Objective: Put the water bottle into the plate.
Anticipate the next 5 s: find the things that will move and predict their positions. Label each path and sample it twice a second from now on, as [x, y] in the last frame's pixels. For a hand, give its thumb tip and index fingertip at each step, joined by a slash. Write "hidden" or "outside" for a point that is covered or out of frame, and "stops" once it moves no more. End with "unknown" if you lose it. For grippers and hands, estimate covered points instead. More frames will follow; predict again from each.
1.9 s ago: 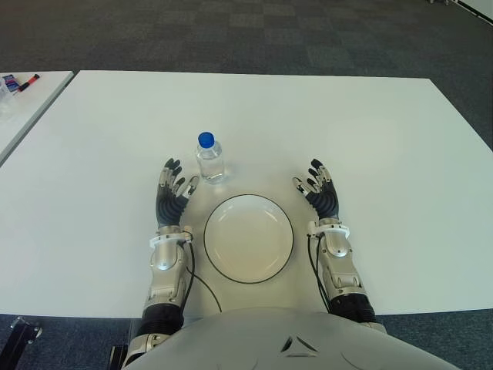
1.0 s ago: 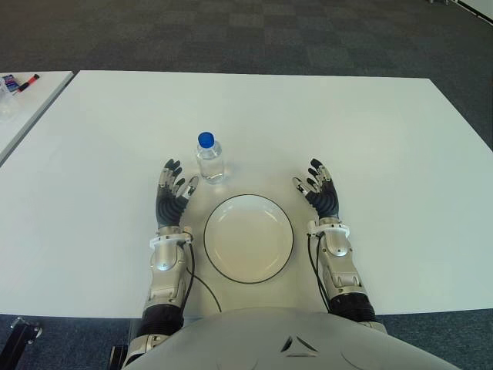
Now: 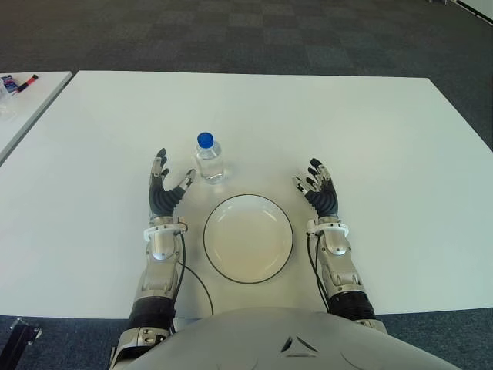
left robot hand: [193, 170]/[163, 149] [194, 168]/[167, 147] [194, 166]/[171, 145] [194, 164]/[175, 143] [195, 163]/[177, 146] [194, 163]/[177, 146] [198, 166]/[177, 146] [202, 169]/[178, 146] [204, 171]/[178, 147] [209, 177]/[179, 148] [214, 176]/[182, 143]

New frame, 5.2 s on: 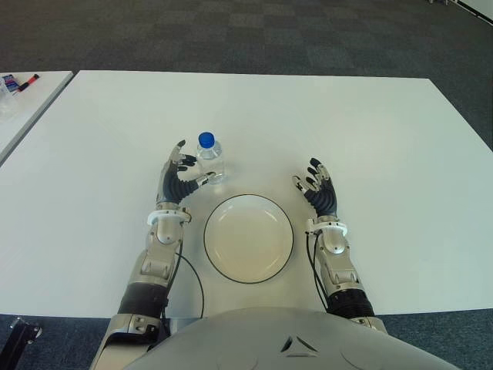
clear water bottle with blue cap: [210, 160] [212, 161] [213, 160] [222, 155] [223, 153] stops
left robot hand: [215, 173]/[184, 140] [218, 166]/[190, 133] [219, 161]/[192, 131] [222, 160]/[198, 132] [222, 160]/[199, 133] [222, 160]/[201, 133] [222, 160]/[205, 133] [220, 159]/[206, 133] [219, 159]/[206, 133] [218, 160]/[205, 133] [209, 168]/[191, 143]

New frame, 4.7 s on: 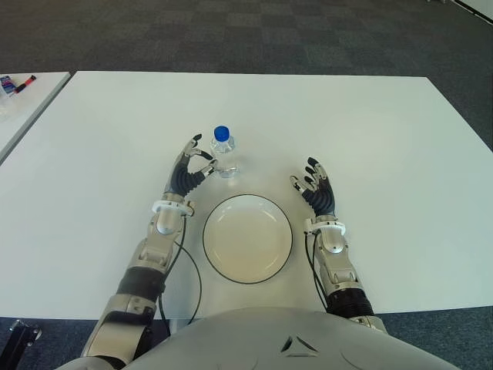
left robot hand: [216, 160]/[201, 135] [203, 174]/[184, 148] [196, 182]/[177, 157] [197, 182]/[179, 159] [197, 178]/[180, 156] [199, 171]/[182, 150] [206, 164]/[190, 143] [210, 160]/[198, 138] [210, 158]/[201, 137] [215, 157]/[206, 136] [217, 159]/[207, 136]

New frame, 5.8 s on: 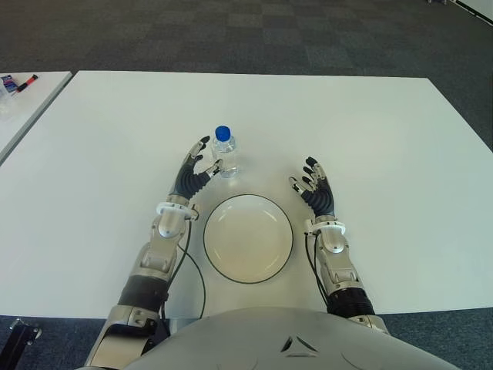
left robot hand: [221, 160]/[209, 136] [227, 165]/[209, 137] [228, 168]/[208, 138] [226, 168]/[207, 139] [225, 166]/[207, 138] [227, 163]/[209, 136] [231, 159]/[213, 136] [233, 156]/[215, 136] stops

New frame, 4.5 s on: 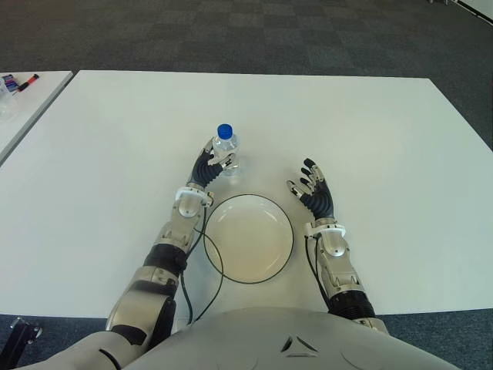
clear water bottle with blue cap: [226, 151] [228, 150] [229, 149] [228, 147] [227, 146] [225, 144] [221, 142] [221, 142] [226, 143] [232, 150] [235, 151]
left robot hand: [234, 155]/[217, 136] [233, 153]/[218, 136] [233, 153]/[218, 136] [232, 152]/[217, 135] [230, 151]/[215, 134] [227, 149]/[213, 132] [224, 149]/[209, 130] [221, 146]/[209, 126] [218, 144]/[210, 122] stops

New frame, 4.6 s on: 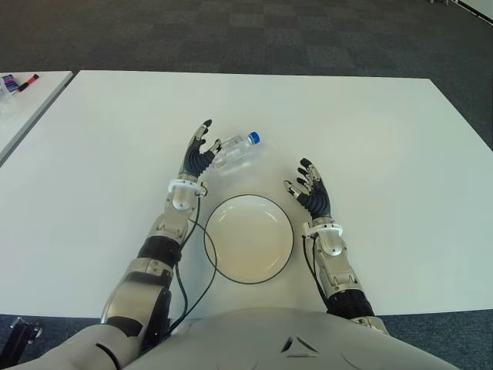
left robot hand: [220, 140]/[210, 120] [219, 140]/[210, 120] [218, 141]/[210, 121] [217, 142]/[210, 122] [220, 134]/[211, 113] [223, 124]/[213, 101] [224, 123]/[216, 99] [225, 123]/[218, 98] [226, 128]/[222, 106] [229, 138]/[225, 117] [234, 146]/[230, 124]

